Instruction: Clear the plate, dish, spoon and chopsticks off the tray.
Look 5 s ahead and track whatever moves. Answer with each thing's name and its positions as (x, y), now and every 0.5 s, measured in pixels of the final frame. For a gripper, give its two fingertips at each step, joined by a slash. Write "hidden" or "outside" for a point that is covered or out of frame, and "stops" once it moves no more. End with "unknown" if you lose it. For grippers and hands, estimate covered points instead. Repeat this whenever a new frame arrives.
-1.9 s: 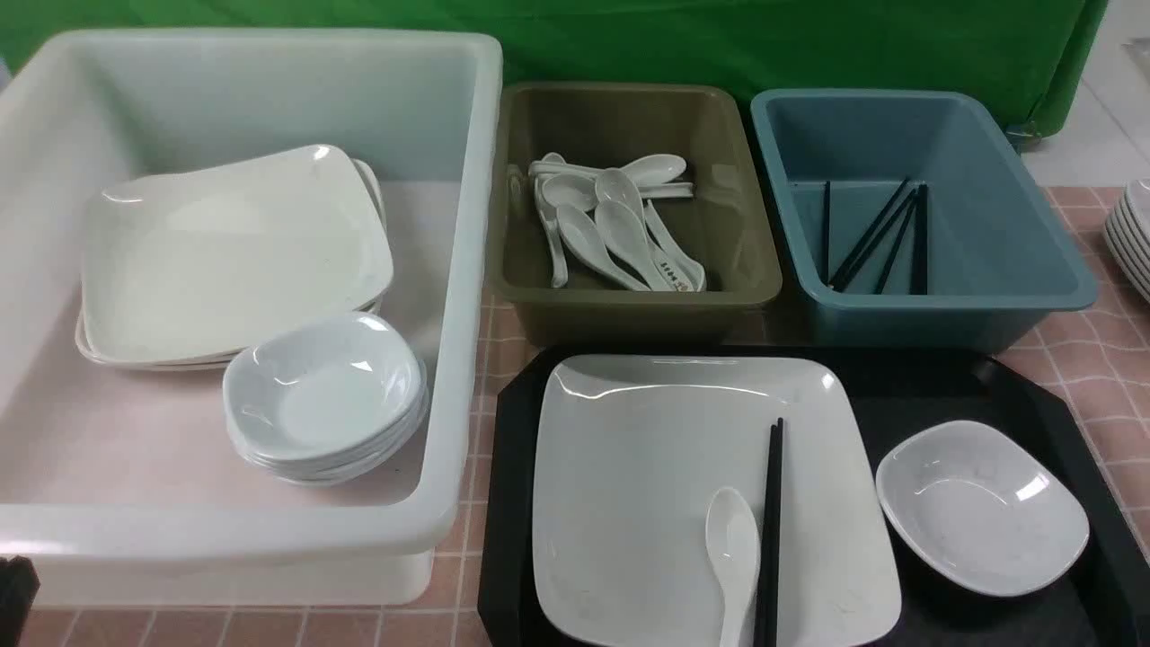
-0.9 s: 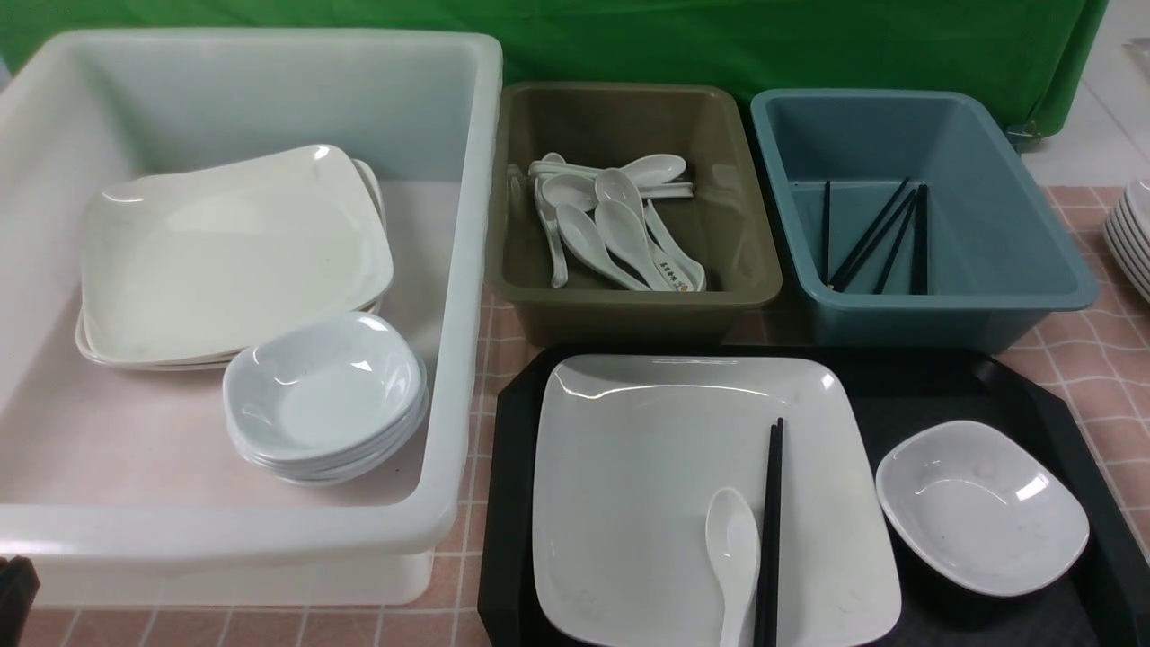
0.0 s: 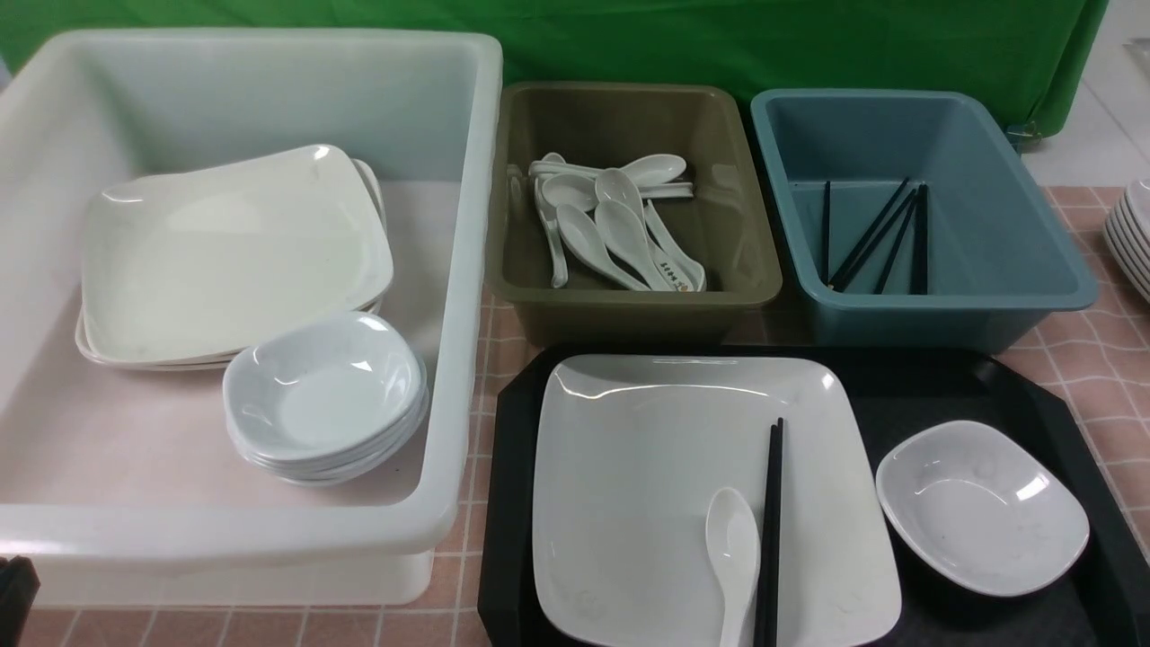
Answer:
black chopsticks: (769, 550) (769, 550) (769, 550) (769, 550) (771, 552) (775, 556) (778, 559) (767, 557) (767, 523) (830, 369) (935, 135)
white soup spoon: (733, 568) (733, 568) (733, 568) (733, 568) (726, 566) (715, 563) (704, 560) (695, 559) (705, 564) (715, 563) (699, 557)
robot's right gripper: outside outside outside (1060, 632)/(1066, 633) (857, 605)/(901, 596) (740, 593)/(814, 585) (728, 590)/(800, 583) (734, 576)/(778, 572) (738, 538)/(765, 535) (815, 358)/(844, 356) (924, 95)/(946, 100)

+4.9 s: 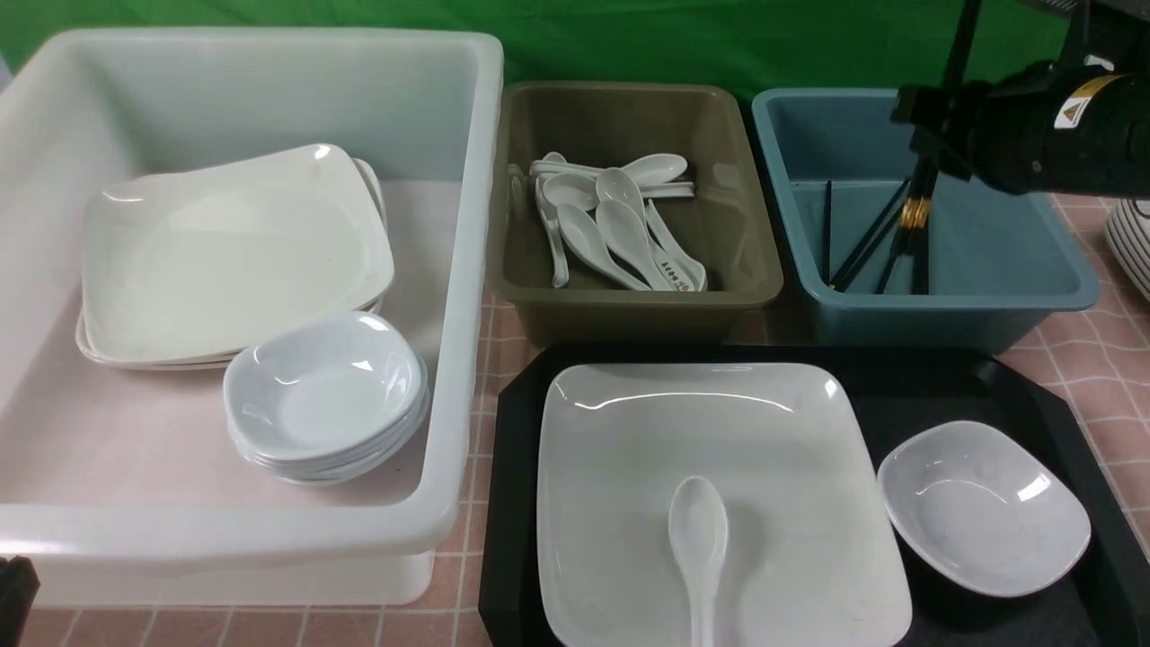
black chopsticks: (940, 119) (915, 201) (905, 239) stops
white soup spoon: (699, 557) (699, 557) (707, 558) (708, 559) (702, 559) (693, 457) (684, 287) (674, 117) (635, 196) (625, 225) (625, 225)
robot's right gripper: (921, 117)/(945, 122) (868, 166)/(902, 168) (984, 160)/(997, 161) (738, 552)/(789, 536) (666, 576)/(748, 557) (653, 567)/(730, 552) (679, 485)/(689, 483) (679, 94)/(688, 95) (637, 131)/(689, 134) (977, 168)/(982, 166) (1094, 466)/(1098, 464)

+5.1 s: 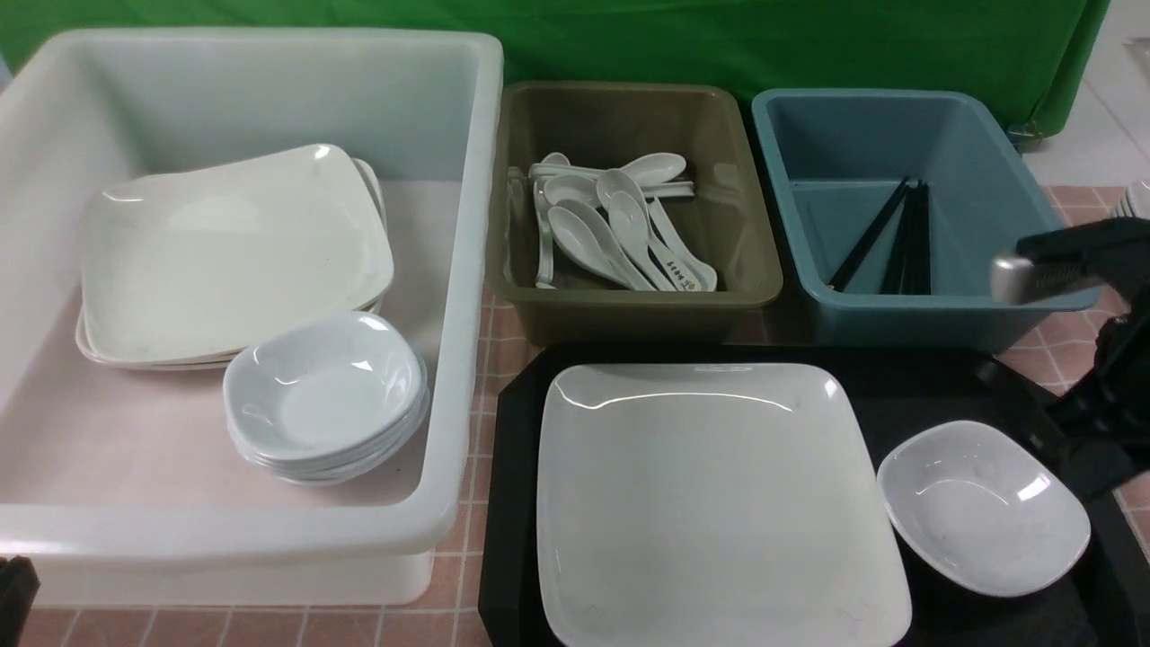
small white dish: (981, 509) (981, 509) (981, 509) (977, 507) (961, 488) (959, 425) (981, 333) (800, 206) (460, 239) (296, 313) (322, 343)
robot's right gripper: (1088, 444)/(1092, 442) (1002, 425)/(1042, 403) (973, 417)/(1009, 392) (971, 436)/(1004, 411) (1002, 435)/(1016, 423) (1018, 347)/(1027, 340) (1081, 240)/(1090, 234) (996, 57)/(1006, 55) (534, 154)/(543, 154) (384, 228)/(392, 227) (398, 269)/(407, 267)

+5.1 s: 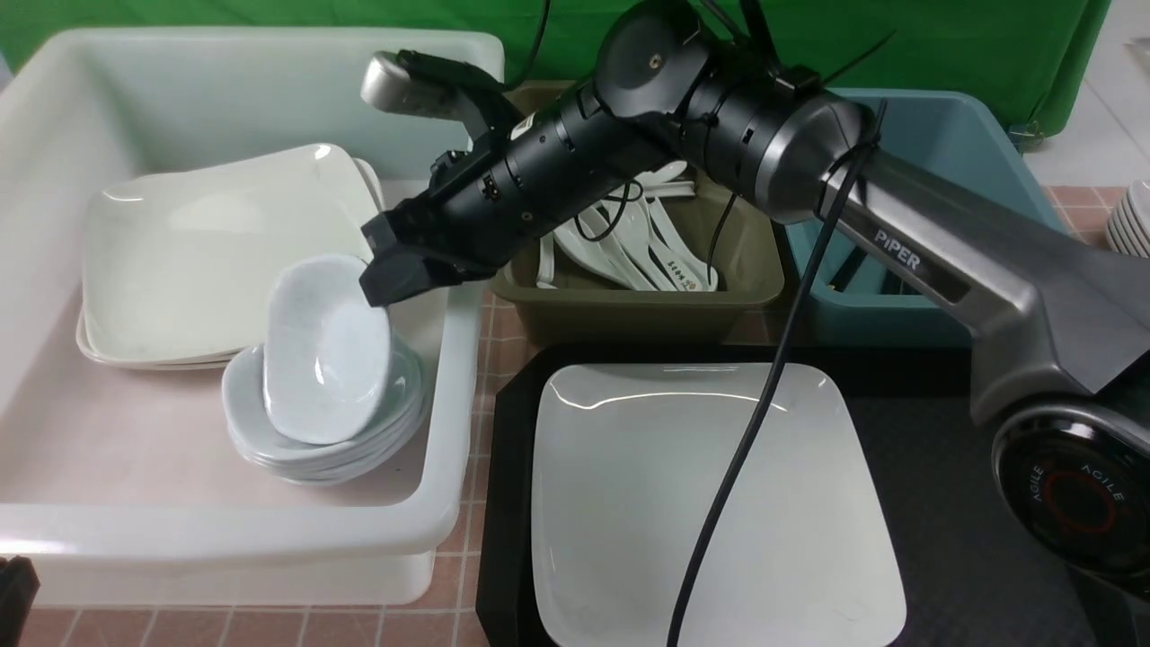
small white dish: (327, 349) (309, 381) stops
white square plate: (710, 510) (710, 510) (710, 510) (710, 510) (710, 510) (710, 510) (710, 510) (710, 510) (714, 508) (765, 505) (806, 498)
robot's left gripper: (13, 575)/(18, 575) (13, 575)/(18, 575) (13, 575)/(18, 575) (13, 575)/(18, 575) (13, 575)/(18, 575) (13, 575)/(18, 575) (13, 575)/(18, 575) (13, 575)/(18, 575) (12, 575)/(17, 575) outside/(1, 523) outside
robot's right gripper: (400, 271)/(417, 268) (406, 238)/(454, 221) outside (1024, 83)/(1030, 81) outside (1008, 630)/(1013, 630) (922, 580)/(969, 589) (894, 571)/(944, 579) (884, 561)/(906, 564) (970, 530)/(985, 533) (1030, 507)/(1040, 510)

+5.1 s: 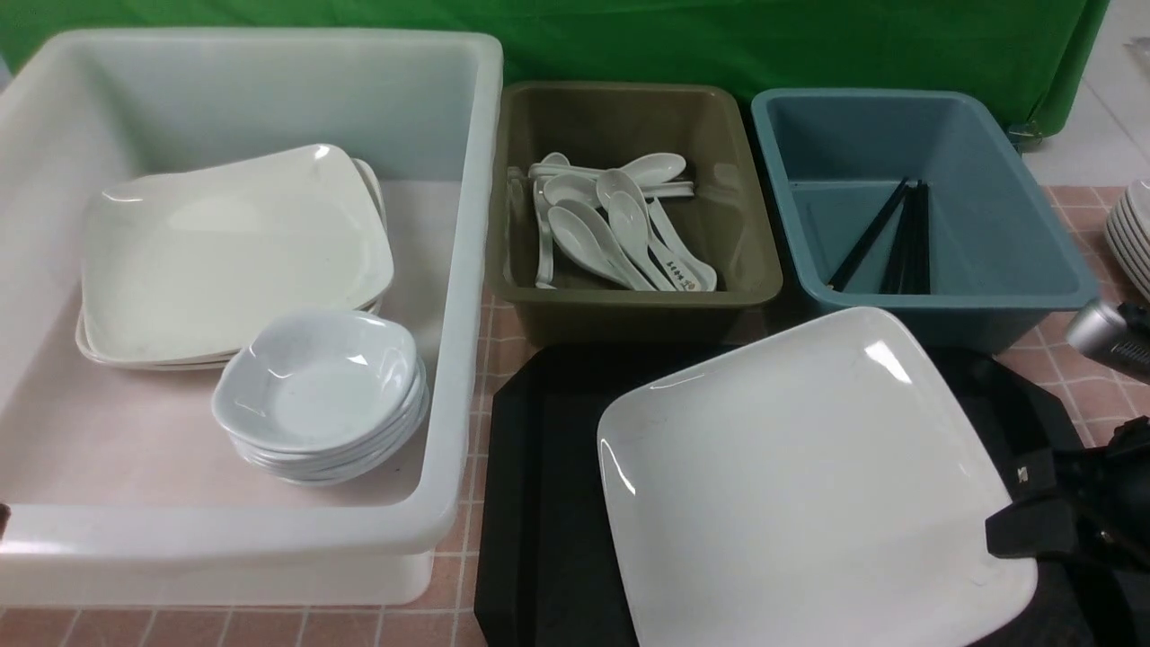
white square plate: (809, 496) (821, 478) (821, 399) (658, 125) (243, 54) (165, 83) (203, 186) (228, 248) stops
robot's left gripper: outside outside outside outside (85, 561)/(87, 559) (127, 601)/(129, 600) stops
robot's right gripper: (1030, 509)/(1040, 511) (1042, 451)/(1051, 453) (1058, 348)/(1068, 350) (978, 61)/(983, 70) (528, 35)/(536, 42) (396, 124)/(404, 129) (398, 165)/(408, 170) (386, 163)/(414, 173) (400, 101)/(446, 98) outside outside

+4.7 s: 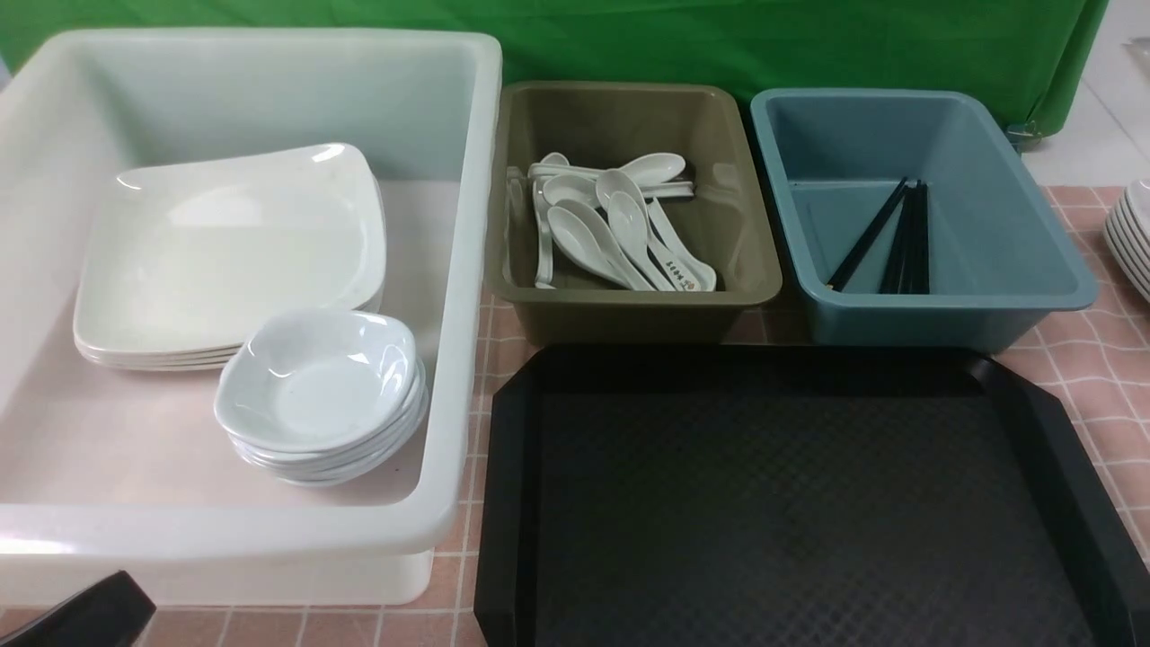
robot's left gripper: (123, 597)/(125, 596) (106, 586)/(109, 585) (99, 581)/(101, 581) (90, 582)/(92, 582) outside outside outside outside outside (16, 567)/(20, 567) (16, 567)/(20, 567)

